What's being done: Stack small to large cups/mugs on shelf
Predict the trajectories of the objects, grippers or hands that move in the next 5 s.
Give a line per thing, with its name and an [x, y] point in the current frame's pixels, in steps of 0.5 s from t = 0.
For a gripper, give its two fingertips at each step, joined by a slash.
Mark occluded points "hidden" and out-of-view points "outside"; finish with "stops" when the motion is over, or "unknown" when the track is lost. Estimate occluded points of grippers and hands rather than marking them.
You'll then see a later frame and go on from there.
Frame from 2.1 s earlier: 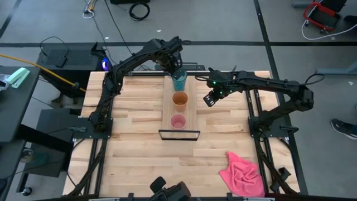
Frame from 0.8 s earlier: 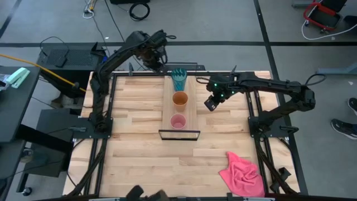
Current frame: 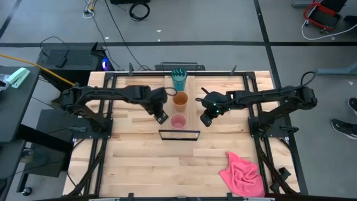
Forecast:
robot's left gripper: [162, 113]/[163, 115] [167, 122]/[168, 124] [170, 121]/[172, 123] [166, 115]/[167, 116] [156, 87]/[158, 89] [166, 77]/[168, 77] [171, 74]/[173, 75] [169, 74]/[171, 75] [153, 70]/[153, 71] [127, 86]/[127, 87] [128, 98]/[127, 100]
robot's right gripper: [200, 118]/[200, 118] [200, 120]/[200, 120] [200, 120]/[200, 120] [200, 121]/[200, 121] [204, 98]/[205, 98] [205, 92]/[205, 92] [205, 93]/[205, 93] [205, 95]/[205, 95] [220, 102]/[220, 102] [235, 100]/[235, 100] [248, 112]/[248, 112]

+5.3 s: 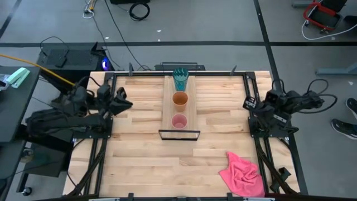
robot's left gripper: [133, 103]/[132, 105] [120, 106]/[119, 108] [117, 106]/[116, 108] [127, 109]/[125, 111] [136, 114]/[135, 116] [139, 115]/[139, 118] stops
robot's right gripper: [254, 112]/[254, 112] [264, 109]/[264, 109] [265, 109]/[264, 109] [253, 116]/[252, 115] [236, 127]/[236, 127] [227, 134]/[227, 134] stops

